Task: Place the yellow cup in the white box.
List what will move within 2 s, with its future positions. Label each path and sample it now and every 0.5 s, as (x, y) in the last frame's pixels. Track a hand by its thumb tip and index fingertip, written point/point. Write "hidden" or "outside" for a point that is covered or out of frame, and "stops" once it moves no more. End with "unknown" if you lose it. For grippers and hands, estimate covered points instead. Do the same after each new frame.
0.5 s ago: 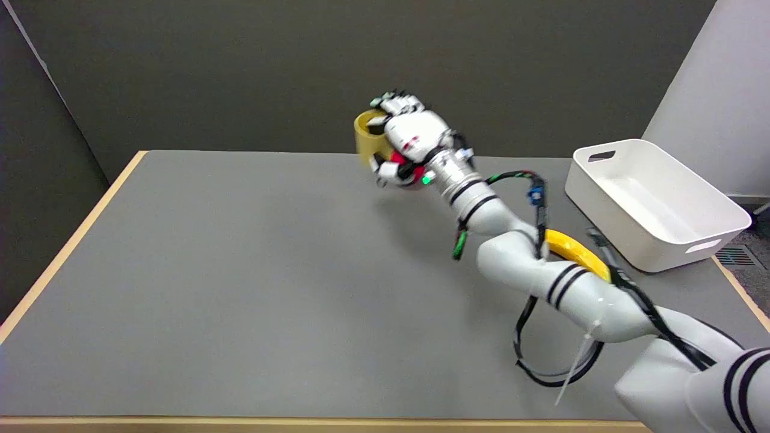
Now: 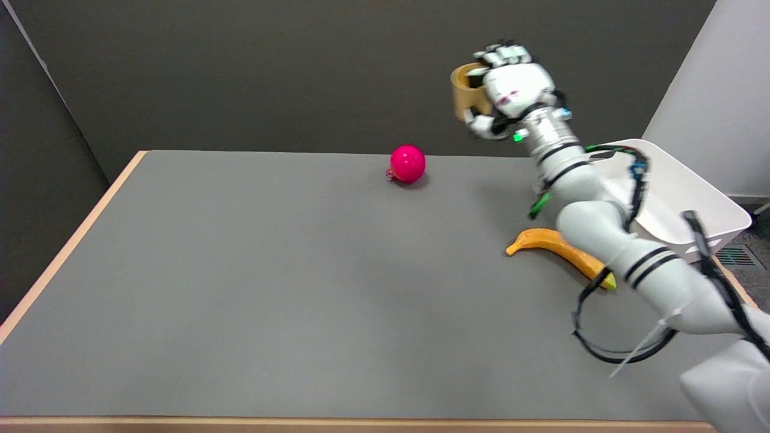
yellow cup: (472, 93) (592, 99) (636, 134) (652, 168) (651, 189)
robot hand: (469, 113)/(469, 76) (582, 115)/(590, 78) (626, 148)/(633, 114) (629, 171)/(652, 123) (615, 180)/(653, 118)

